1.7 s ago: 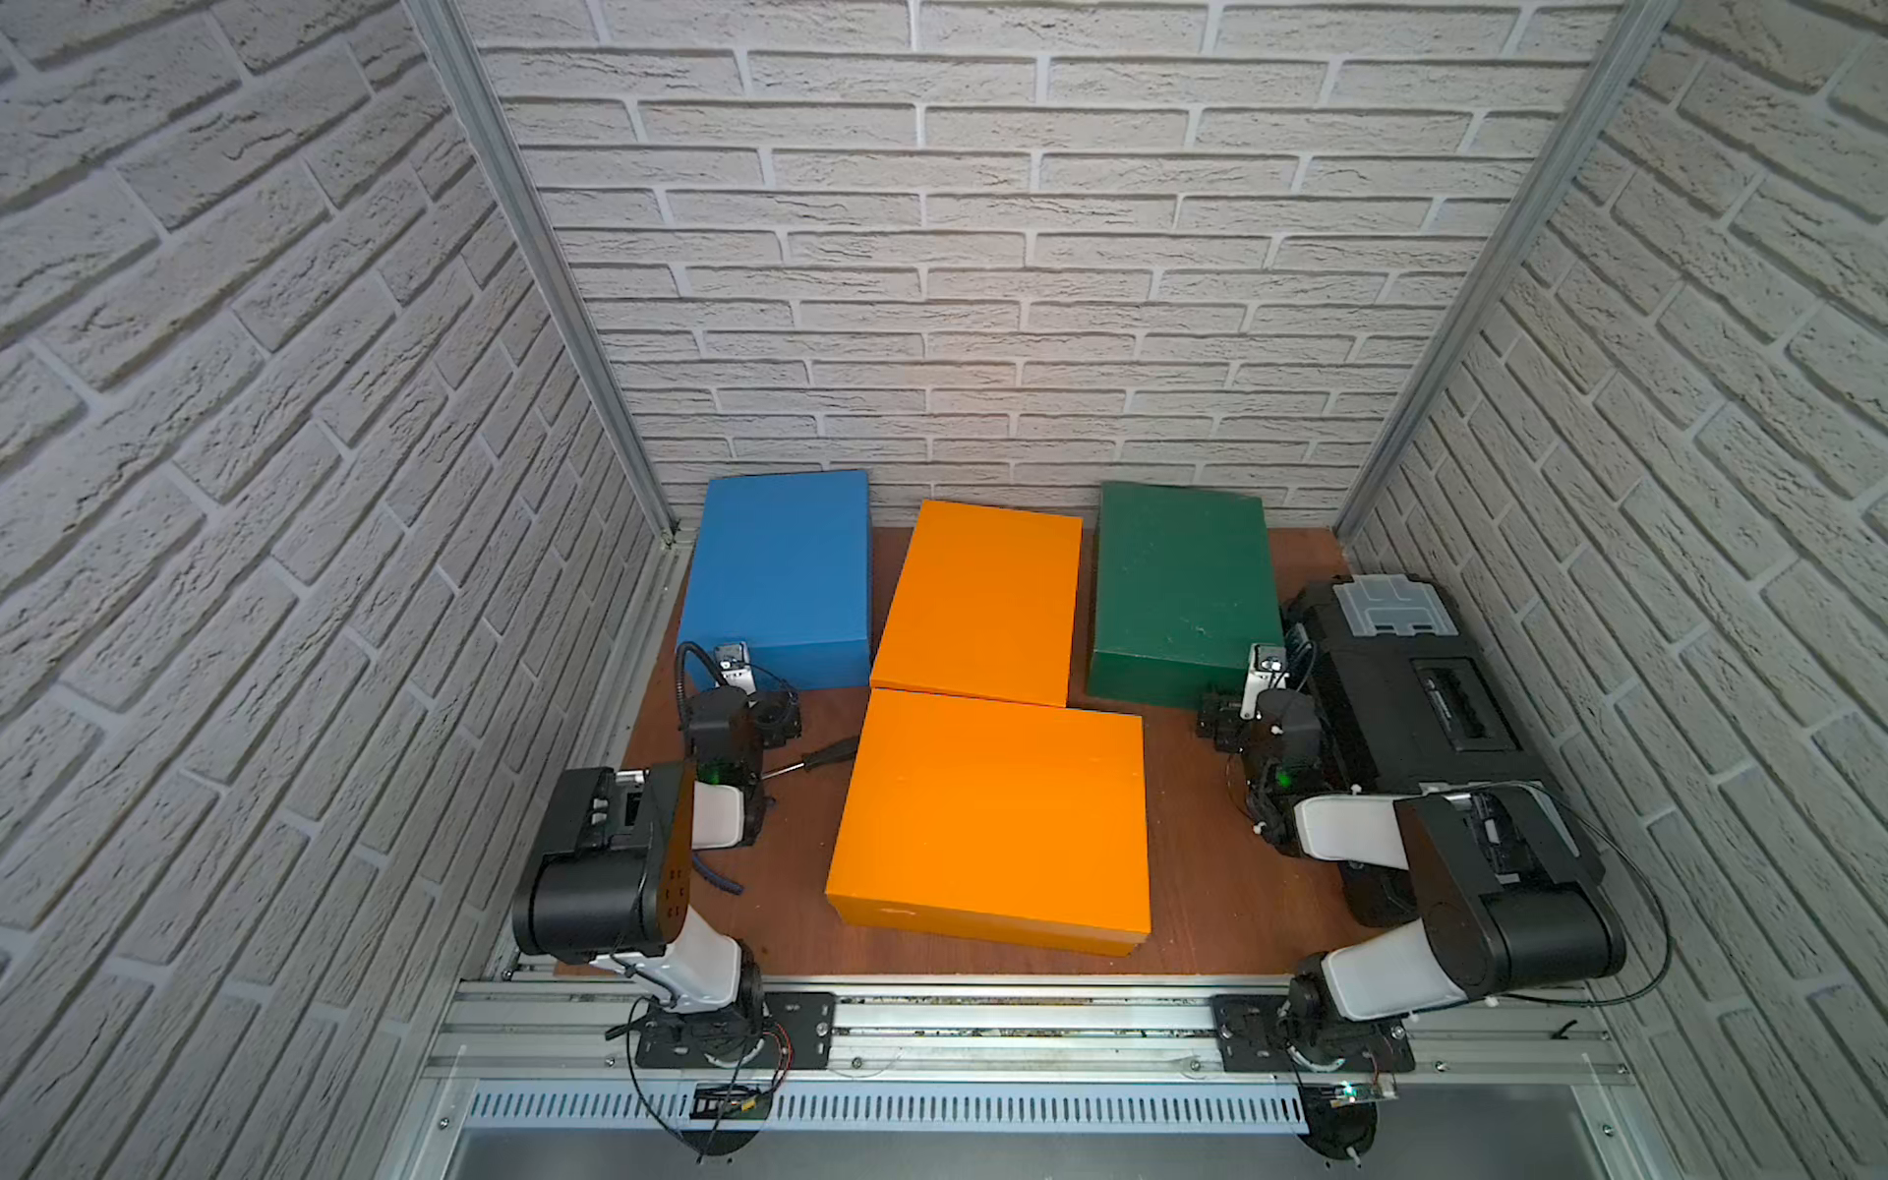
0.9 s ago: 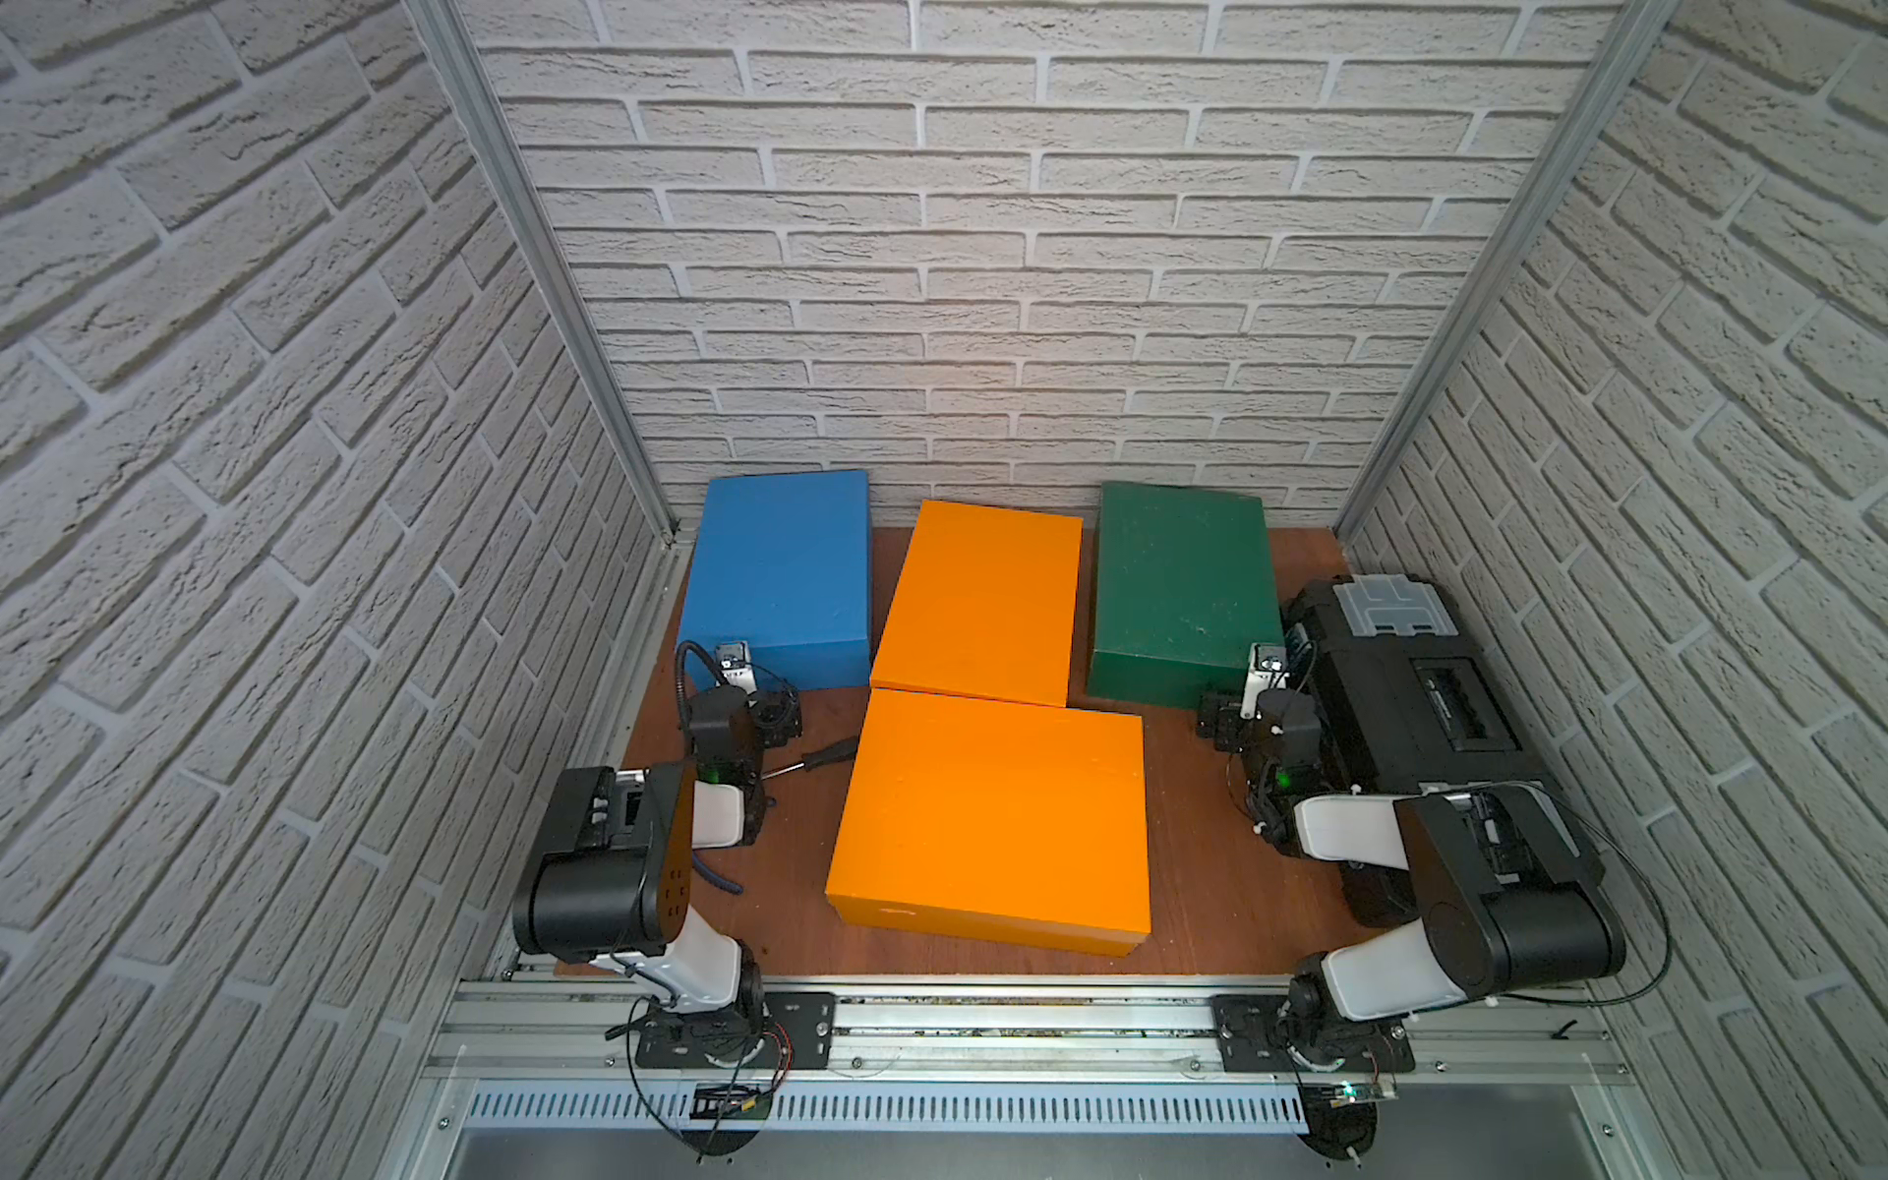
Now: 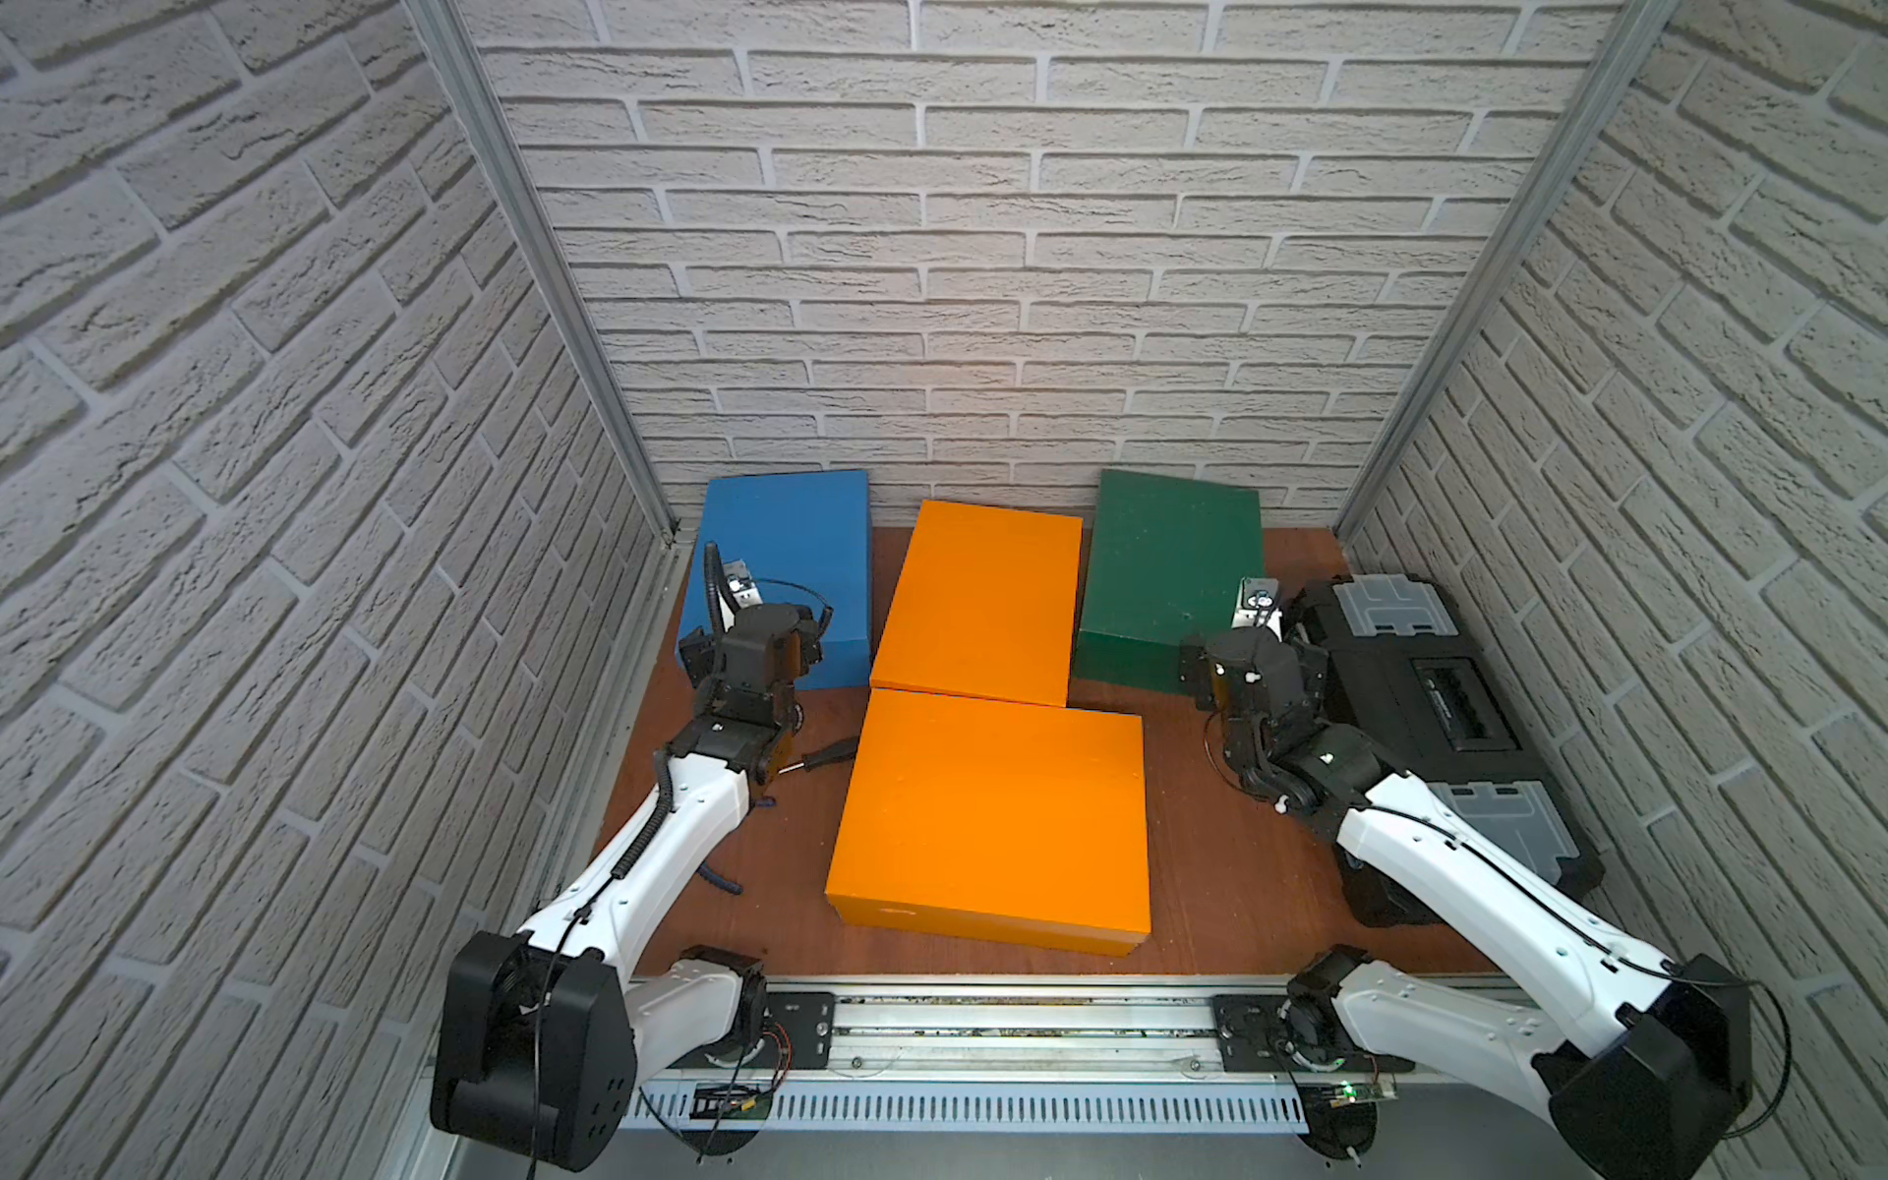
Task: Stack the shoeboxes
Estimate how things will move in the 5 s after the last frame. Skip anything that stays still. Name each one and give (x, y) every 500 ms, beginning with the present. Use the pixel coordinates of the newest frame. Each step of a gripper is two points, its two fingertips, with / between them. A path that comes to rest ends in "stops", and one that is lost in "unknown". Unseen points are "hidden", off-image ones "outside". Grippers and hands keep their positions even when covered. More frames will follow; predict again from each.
orange shoebox: (991, 817) (991, 817) (991, 817) (996, 819) (1007, 824) (1018, 829) (1022, 827) (1021, 813) (1007, 766) (987, 696) (976, 618)
robot's left gripper: (700, 632)/(779, 609) (719, 677)/(788, 647) (782, 742)/(837, 716) (844, 787)/(897, 761) (868, 797)/(912, 772) (883, 796)/(921, 778) (879, 798)/(919, 781) (875, 784)/(914, 771) (857, 736)/(899, 724) (826, 671)/(868, 658) (838, 579)/(868, 562)
robot's right gripper: (1203, 636)/(1291, 644) (1168, 710)/(1242, 704) (1121, 782)/(1190, 779) (1099, 794)/(1157, 807) (1093, 792)/(1139, 809) (1115, 800)/(1150, 818) (1121, 793)/(1157, 808) (1125, 782)/(1160, 796) (1119, 731)/(1153, 744) (1087, 644)/(1120, 658) (1064, 562)/(1090, 582)

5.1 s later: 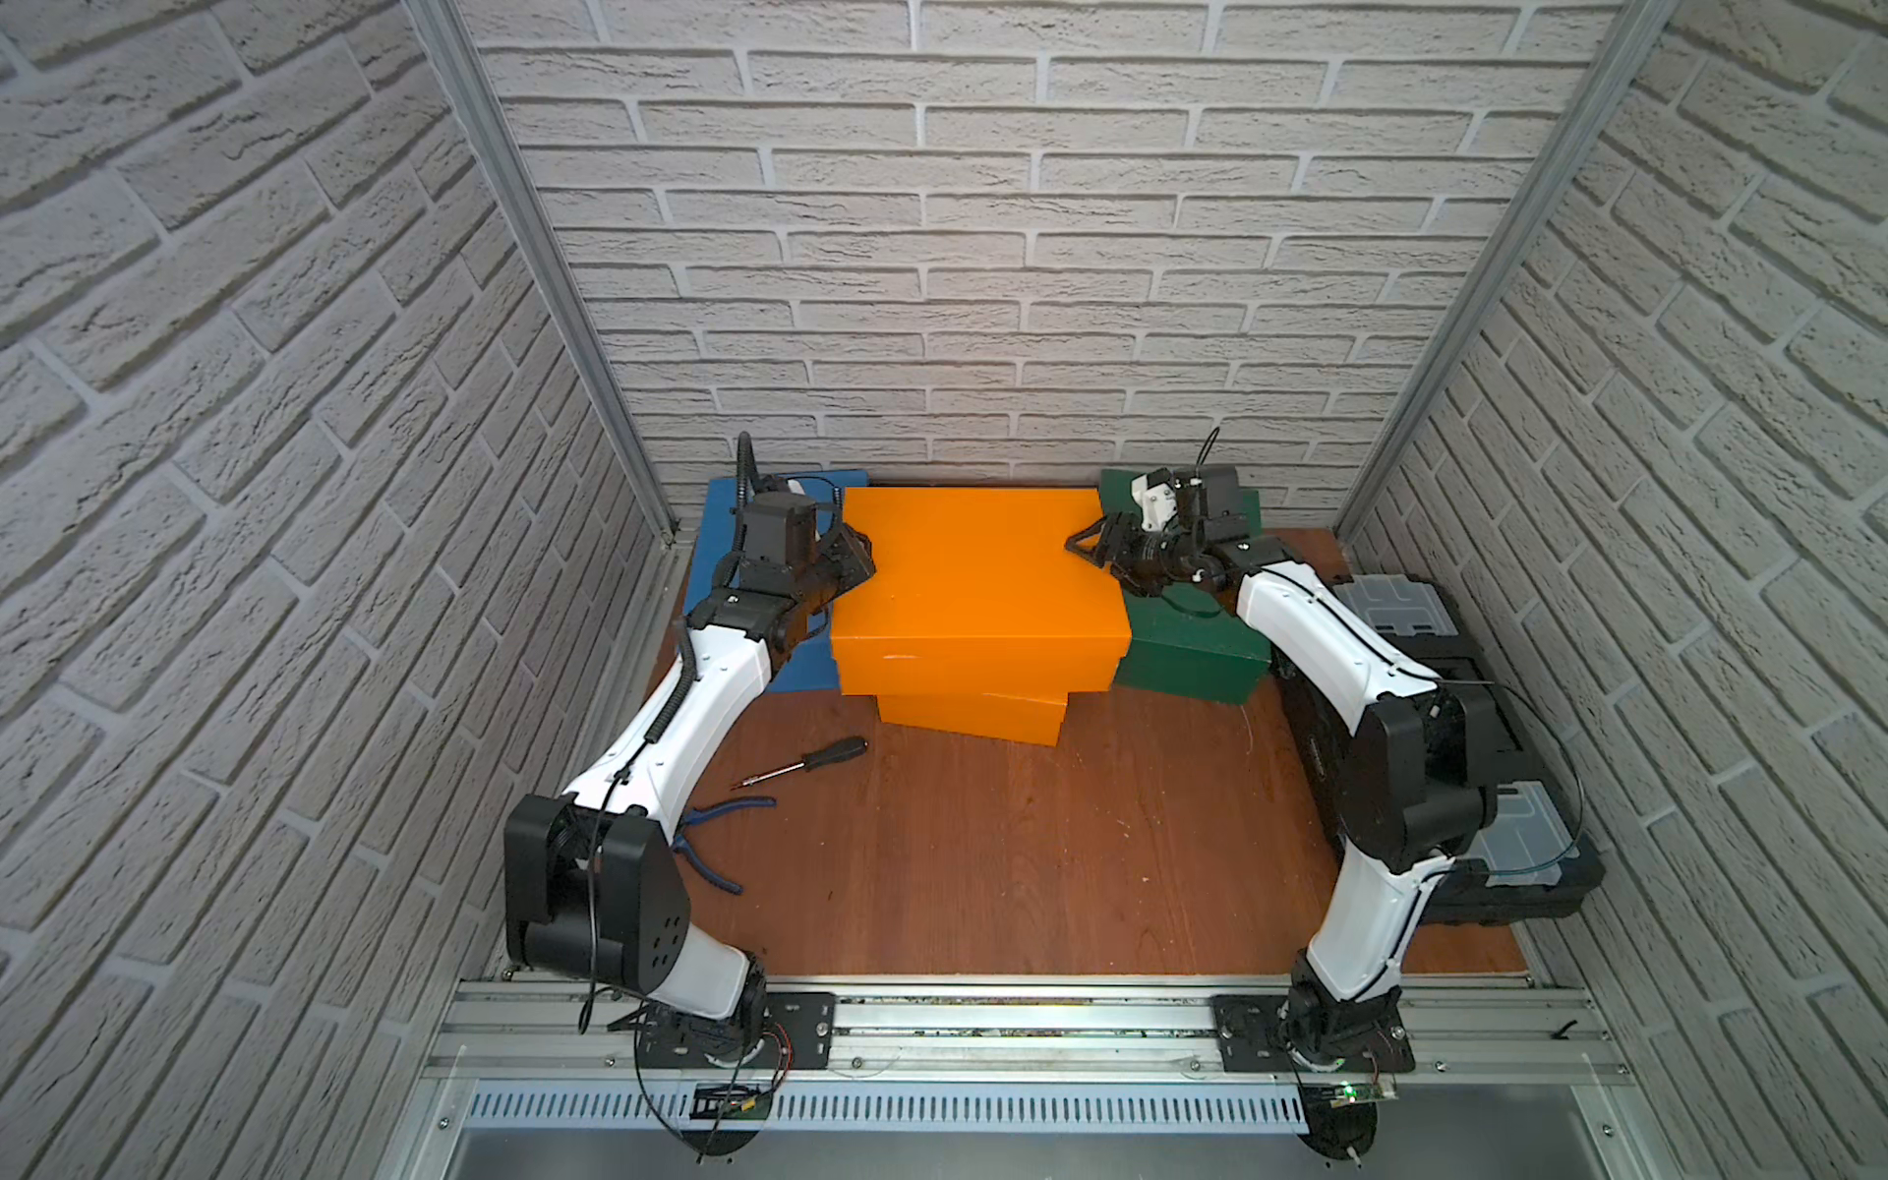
orange shoebox: (976, 596) (985, 569) (994, 573) (996, 576) (997, 578) (997, 576) (999, 561) (988, 545) (986, 548) stops
robot's left gripper: (844, 559)/(873, 542) (853, 537)/(877, 517) (857, 537)/(897, 505) (818, 506)/(870, 479) (828, 450)/(871, 427) (866, 460)/(891, 445) (869, 516)/(884, 504) (867, 554)/(880, 541) (875, 577)/(889, 565) (874, 602)/(889, 589) (868, 612)/(887, 598)
robot's right gripper: (1066, 545)/(1090, 565) (1063, 514)/(1100, 543) (1065, 515)/(1109, 545) (1115, 489)/(1166, 515) (1095, 621)/(1097, 621) (1091, 656)/(1094, 656) (1115, 601)/(1117, 601) (1076, 585)/(1078, 586) (1079, 605)/(1080, 605) (1082, 613)/(1084, 614) (1079, 630)/(1080, 630)

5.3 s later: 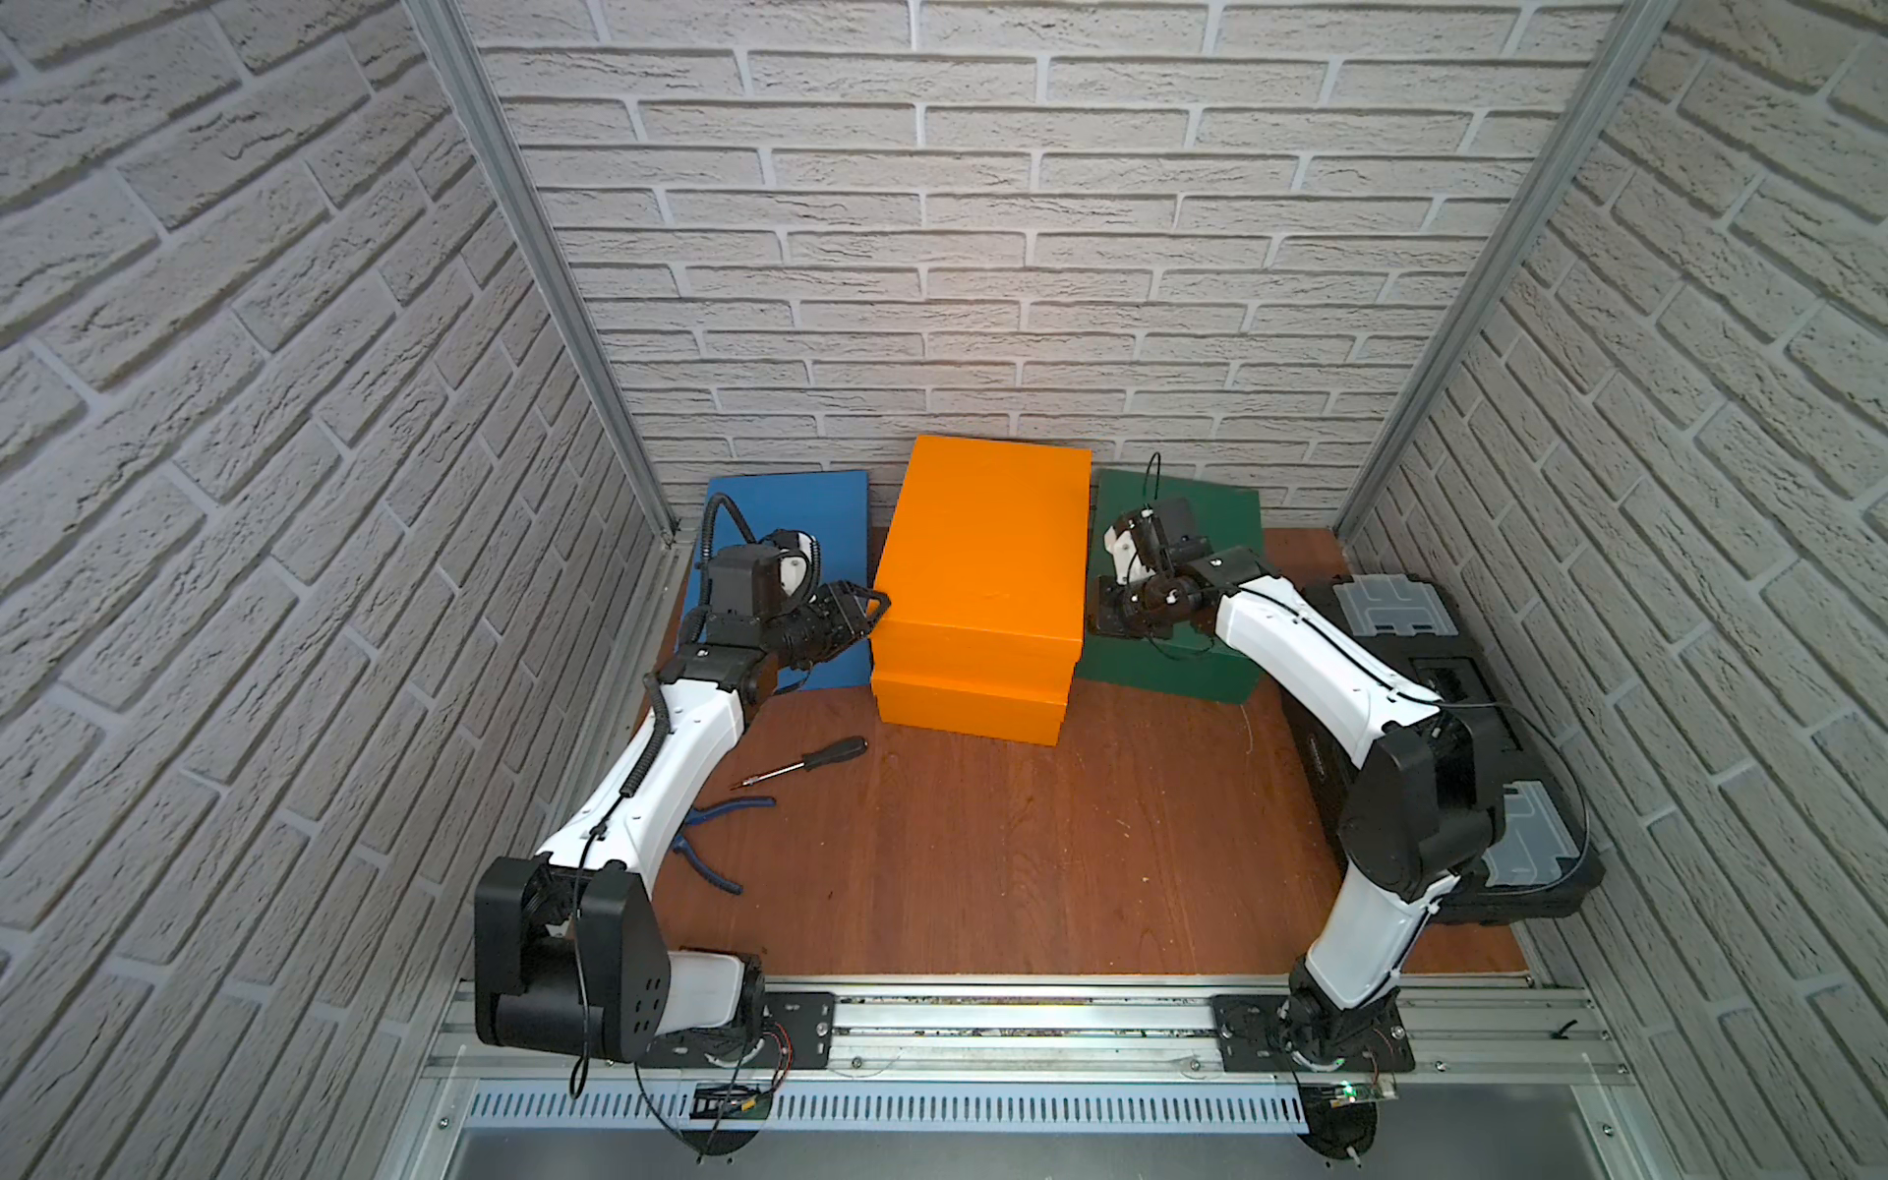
green shoebox: (1171, 584) (1171, 584) (1171, 584) (1171, 584) (1171, 584) (1171, 584) (1171, 584) (1171, 584) (1178, 603) (1180, 657) (1166, 716)
robot's left gripper: (866, 616)/(887, 601) (847, 612)/(889, 589) (857, 604)/(909, 589) (860, 603)/(912, 588) (859, 622)/(910, 607) (852, 624)/(906, 610) (848, 612)/(902, 601) (840, 611)/(895, 598) (829, 613)/(885, 600) (829, 630)/(888, 616) (863, 669)/(930, 661)
robot's right gripper: (1093, 620)/(1095, 620) (1172, 589)/(1174, 590) (1141, 592)/(1143, 592) (1137, 597)/(1138, 598) (1145, 697)/(1147, 697) (1139, 570)/(1141, 570) (1107, 563)/(1109, 563) (1120, 568)/(1122, 568) (1147, 616)/(1149, 617) (1136, 681)/(1138, 681) (1104, 744)/(1107, 744)

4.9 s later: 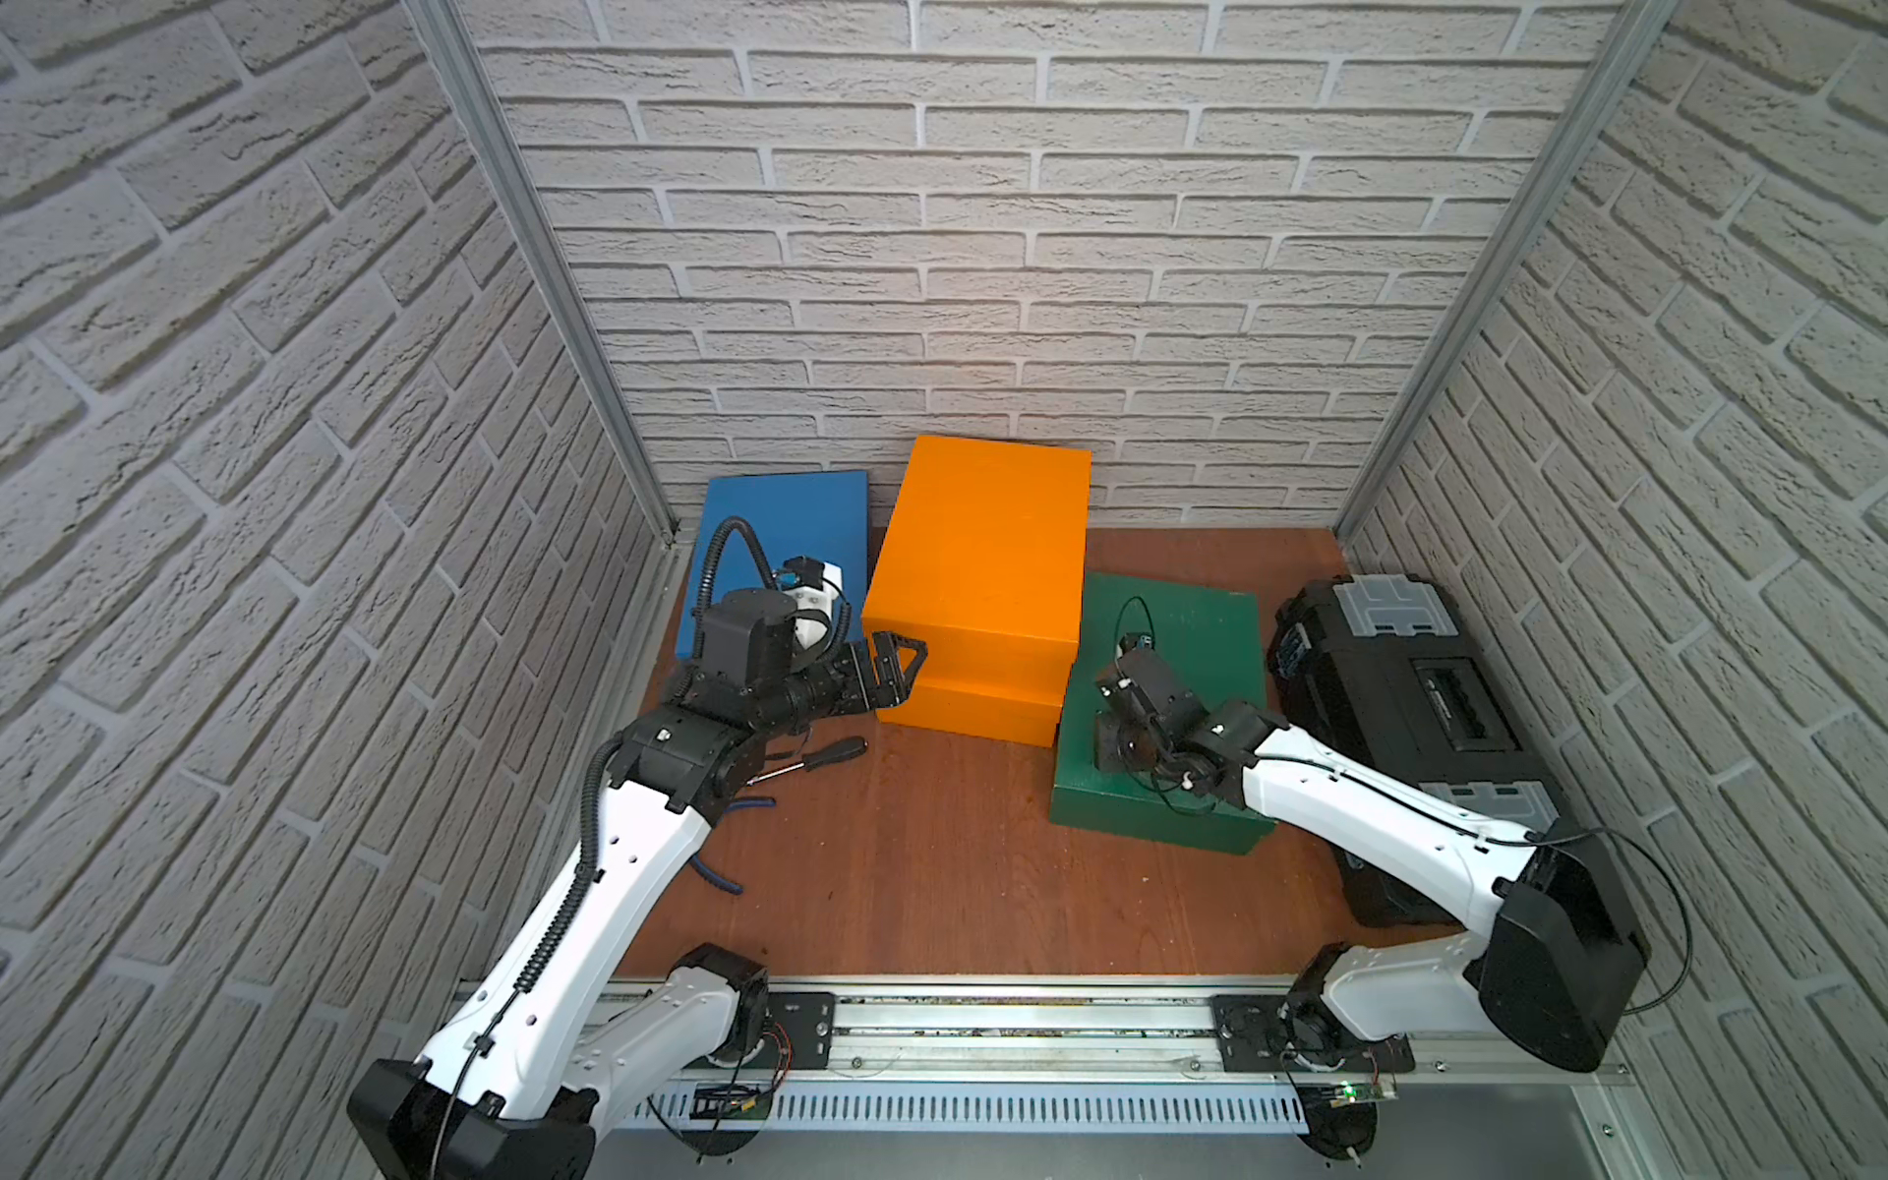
green shoebox: (1168, 711) (1156, 735) (1149, 746) (1148, 746) (1148, 746) (1148, 746) (1148, 746) (1157, 749) (1157, 743) (1163, 740) (1179, 733)
robot's left gripper: (856, 660)/(923, 650) (887, 700)/(954, 699) (934, 726)/(1003, 741) (973, 753)/(1044, 773) (992, 755)/(1063, 769) (1013, 767)/(1083, 778) (1044, 764)/(1111, 773) (1059, 768)/(1122, 775) (1063, 762)/(1119, 767) (1068, 755)/(1123, 757) (1085, 732)/(1139, 733)
robot's right gripper: (1113, 735)/(1115, 735) (1090, 763)/(1092, 763) (1203, 737)/(1206, 737) (1245, 740)/(1282, 768) (1235, 750)/(1287, 791) (1222, 758)/(1270, 802) (1212, 762)/(1252, 804) (1214, 768)/(1249, 807) (1214, 766)/(1242, 795) (1225, 761)/(1245, 781) (1246, 748)/(1265, 767)

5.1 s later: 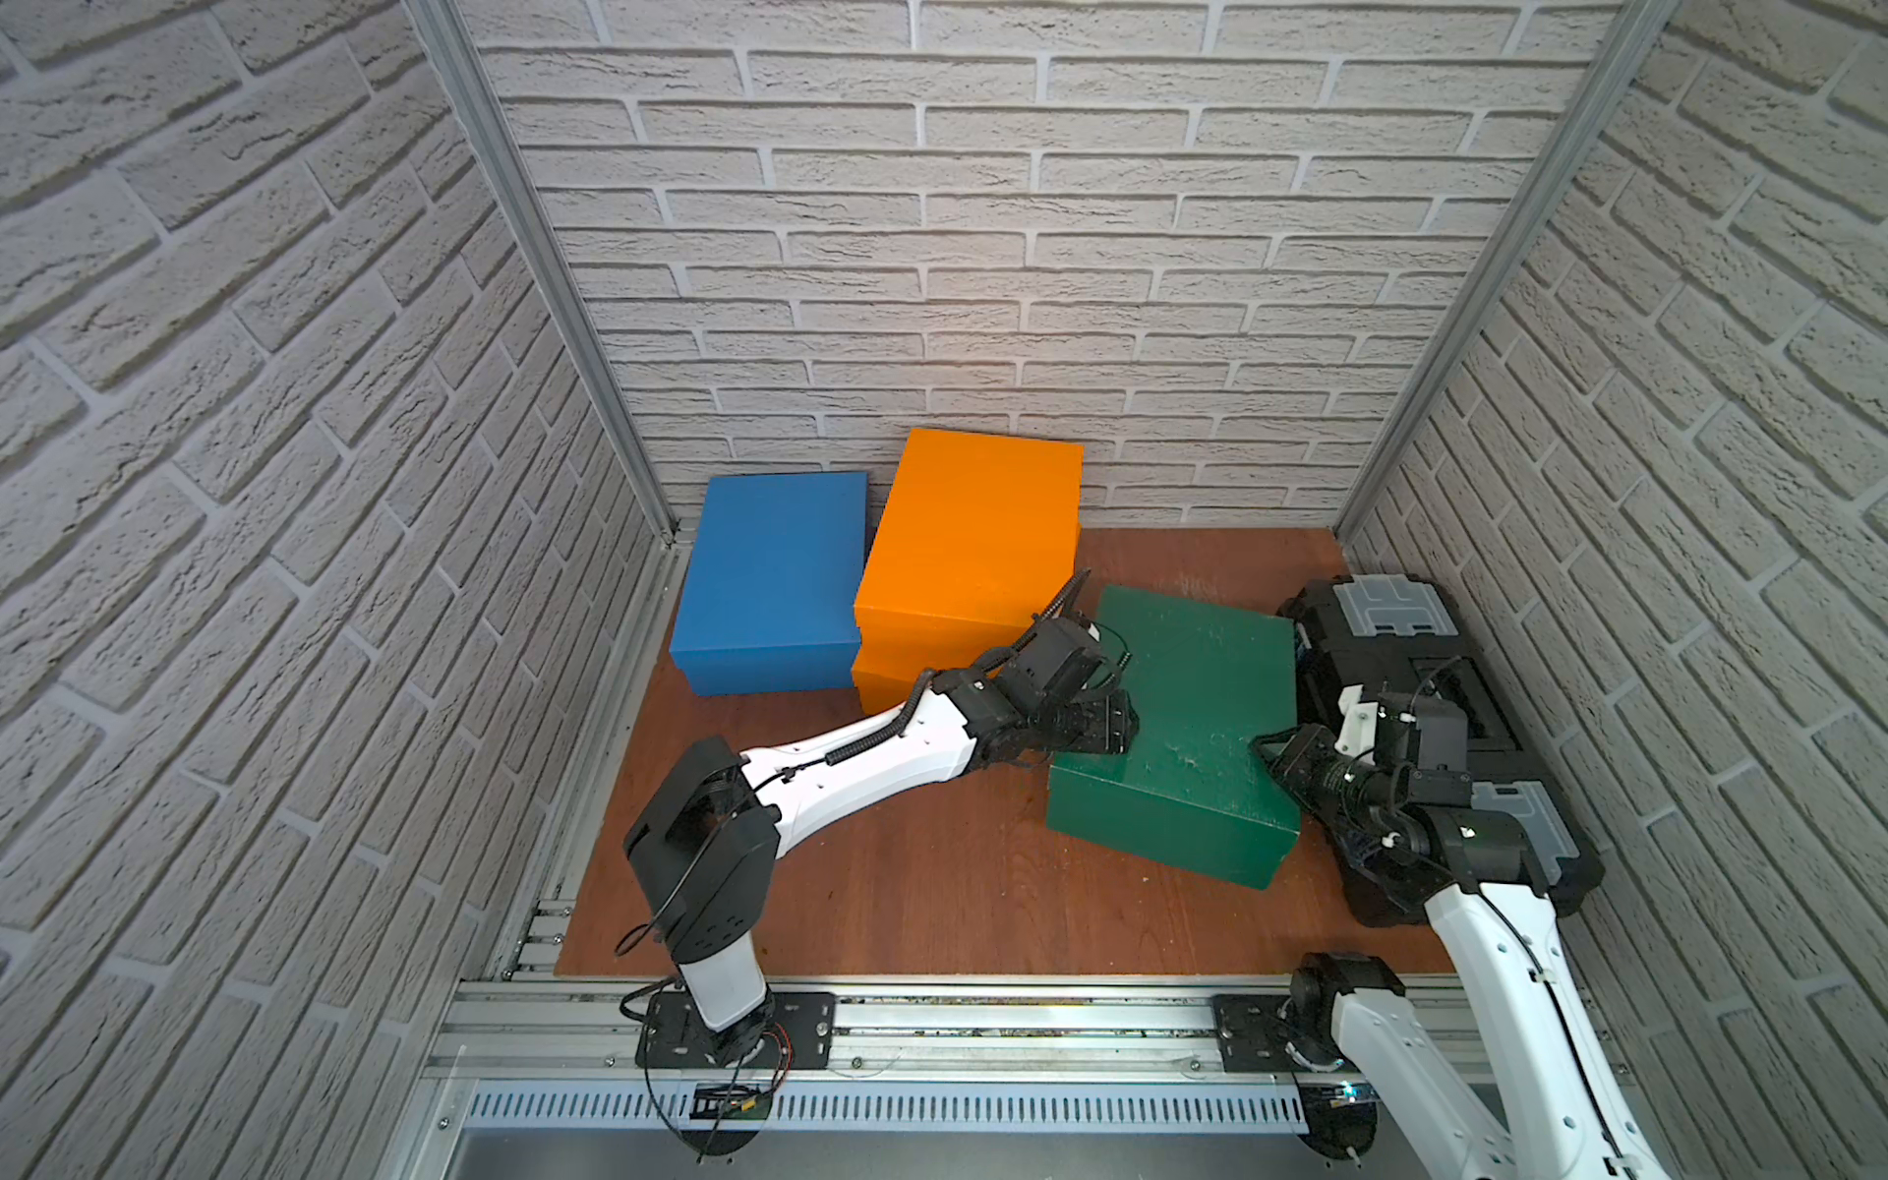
green shoebox: (1183, 732) (1197, 685) (1196, 616) (1175, 545) (1086, 488) (985, 472) (958, 486) stops
robot's left gripper: (1088, 725)/(1141, 727) (1100, 678)/(1156, 683) (1091, 621)/(1151, 629) (1078, 560)/(1141, 567) (986, 503)/(1043, 500) (880, 483)/(931, 466) (854, 473)/(915, 448) (825, 474)/(884, 448) (751, 488)/(788, 468) (794, 629)/(795, 628) (823, 661)/(824, 659)
robot's right gripper: (1249, 744)/(1268, 763) (1268, 703)/(1286, 721) (1265, 643)/(1283, 659) (1260, 573)/(1279, 588) (1157, 500)/(1174, 512) (1052, 477)/(1067, 487) (1015, 488)/(1057, 514) (1031, 501)/(1075, 528) (1106, 512)/(1144, 537) (1124, 615)/(1126, 616) (1088, 650)/(1089, 650)

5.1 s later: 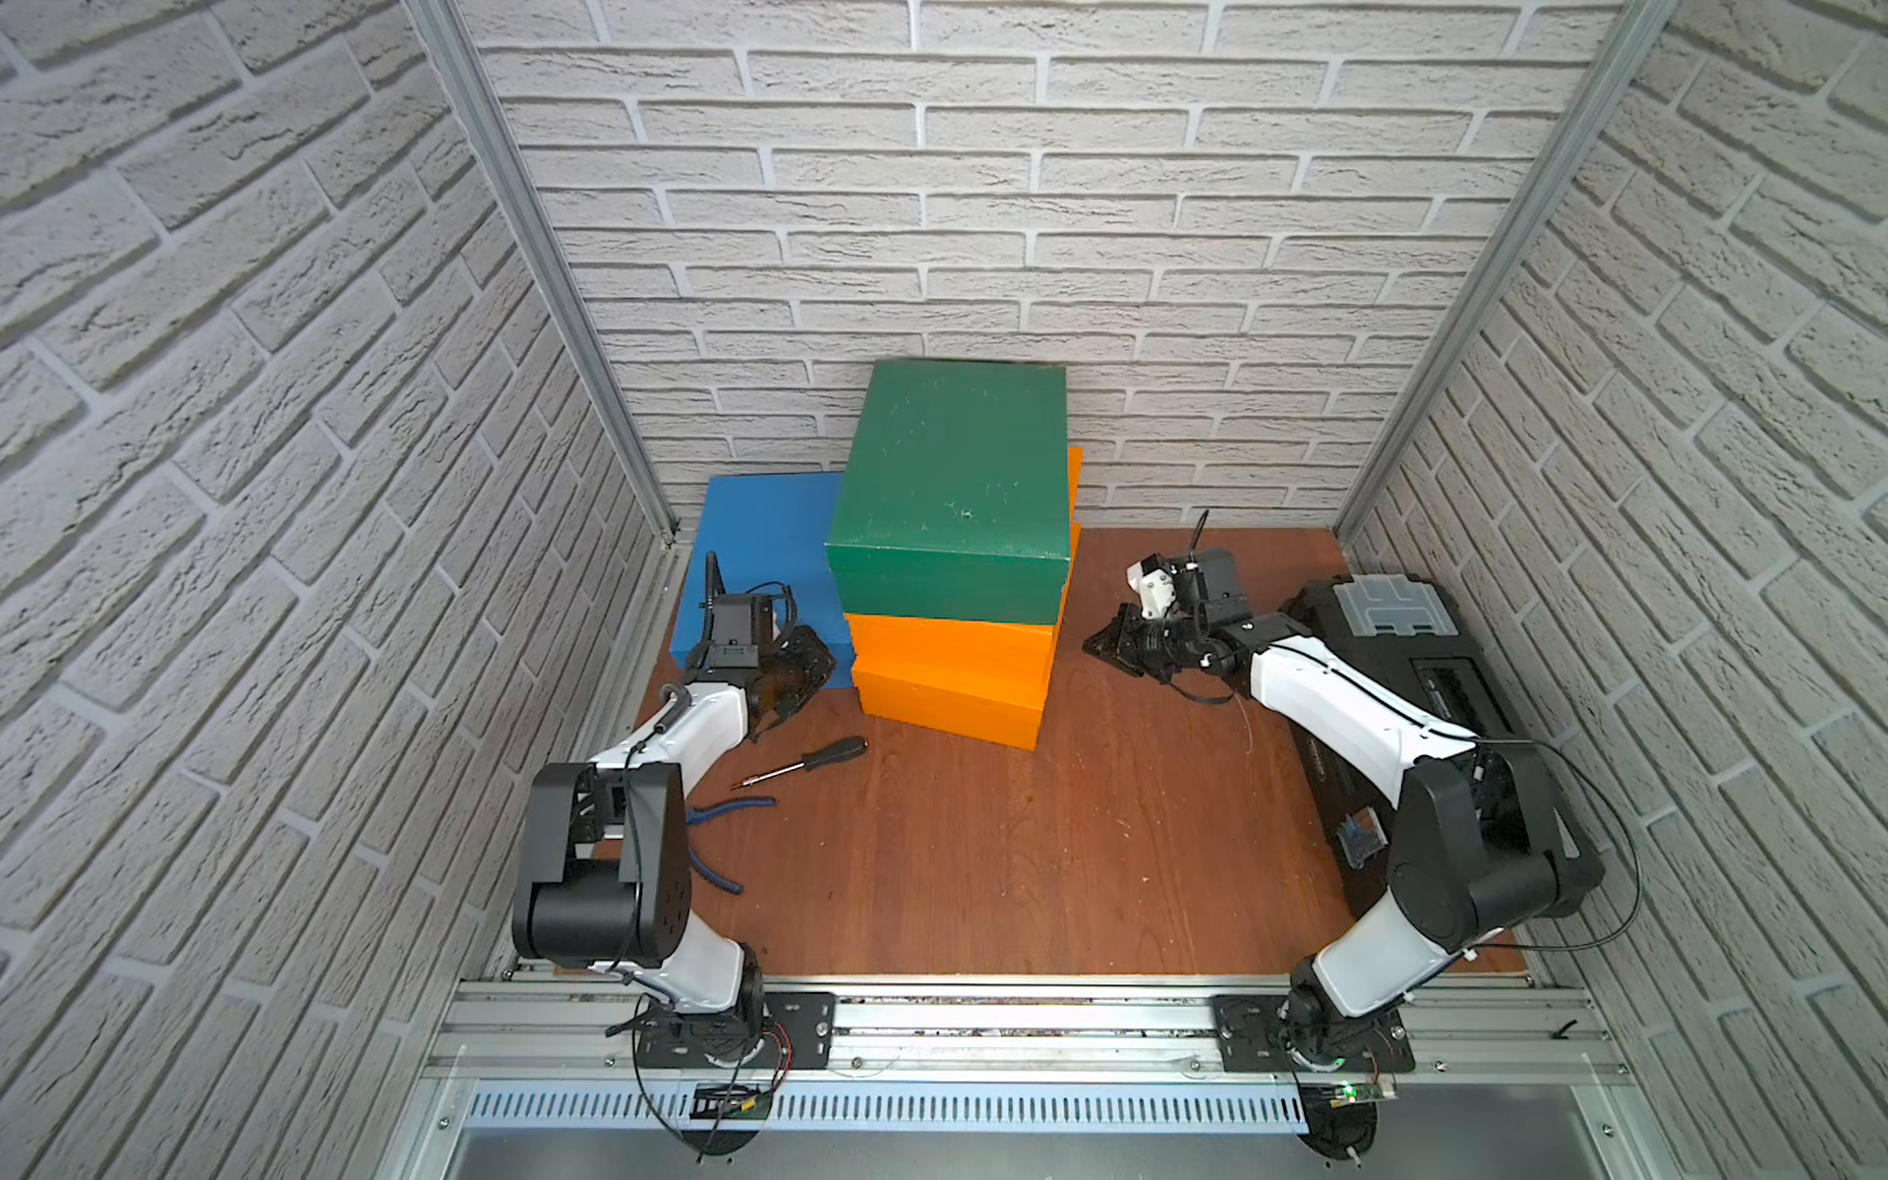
orange shoebox: (962, 552) (986, 550) (1021, 547) (1046, 548) (1050, 552) (1050, 552) (1058, 559) stops
orange shoebox: (965, 622) (986, 620) (1022, 615) (1047, 615) stops
green shoebox: (956, 493) (981, 491) (1021, 491) (1046, 493) (1050, 493) (1053, 493) (1066, 498) stops
robot's left gripper: (832, 662)/(833, 661) (885, 663)/(886, 662) (939, 660)/(940, 659) (959, 661)/(961, 660) (938, 626)/(939, 625) (954, 630)/(955, 628) (961, 633)/(962, 632) (961, 645)/(962, 644) (963, 655)/(965, 654) stops
robot's right gripper: (1085, 647)/(1087, 648) (1081, 664)/(1082, 665) (1133, 677)/(1134, 678) (1156, 679)/(1157, 680) (1172, 641)/(1173, 642) (1155, 632)/(1156, 634) (1163, 650)/(1164, 651) stops

